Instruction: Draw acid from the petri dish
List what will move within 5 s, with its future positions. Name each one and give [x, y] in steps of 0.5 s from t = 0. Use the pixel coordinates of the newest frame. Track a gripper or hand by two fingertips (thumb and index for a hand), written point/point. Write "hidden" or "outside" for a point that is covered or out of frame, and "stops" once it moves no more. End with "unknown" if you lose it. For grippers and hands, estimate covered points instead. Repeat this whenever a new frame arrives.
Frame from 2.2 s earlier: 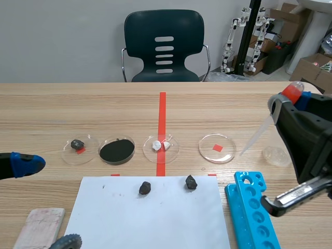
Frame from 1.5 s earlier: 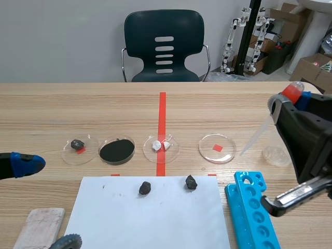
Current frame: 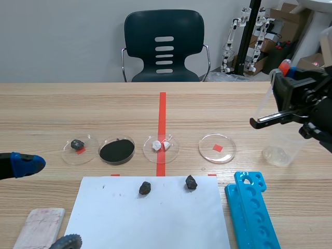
clear plastic dropper with red bulb: [273, 85] [256, 95] [240, 106] [234, 118] [234, 123] [234, 123] [235, 125] stops
hand on the right: [275, 74]/[287, 72] [256, 86]/[267, 84] [240, 99]/[249, 97] [235, 111]/[243, 110] [235, 116]/[244, 114] [234, 115]/[244, 114] [235, 118]/[244, 117] stops
robot's right gripper: [280, 76]/[281, 75] [268, 86]/[270, 85] [243, 97]/[244, 97] [239, 109]/[241, 109] [240, 113]/[241, 113] [240, 114]/[241, 114] [241, 116]/[242, 116] stops

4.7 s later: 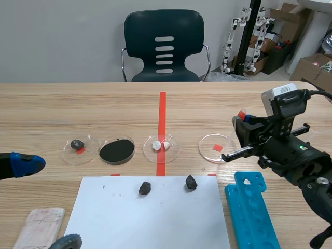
clear plastic dropper with red bulb: [235, 126] [235, 126] [235, 126] [235, 126] [235, 126] [235, 126] [235, 123] [234, 117] [234, 110] [232, 101] [232, 95]
hand on the right: [236, 119]/[244, 118] [236, 119]/[244, 118] [235, 120]/[244, 118] [235, 120]/[244, 118] [234, 120]/[244, 118] [234, 119]/[244, 118] [234, 116]/[244, 114] [233, 109]/[243, 107] [233, 102]/[243, 100] [231, 92]/[243, 90] [230, 86]/[245, 83]
robot's right gripper: [241, 118]/[242, 118] [241, 118]/[242, 117] [240, 118]/[242, 117] [240, 118]/[243, 117] [239, 118]/[243, 117] [239, 118]/[243, 117] [240, 116]/[243, 115] [239, 114]/[243, 113] [238, 101]/[242, 100] [236, 90]/[241, 88] [235, 80]/[240, 78]

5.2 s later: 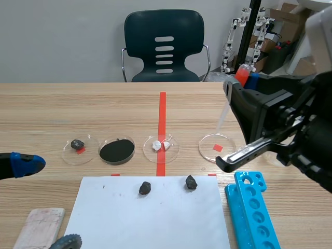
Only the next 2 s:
clear plastic dropper with red bulb: [232, 94] [235, 121] stops
hand on the right: [230, 85]/[246, 82] [232, 108]/[251, 106] stops
robot's right gripper: [236, 83]/[242, 80] [238, 109]/[245, 107] stops

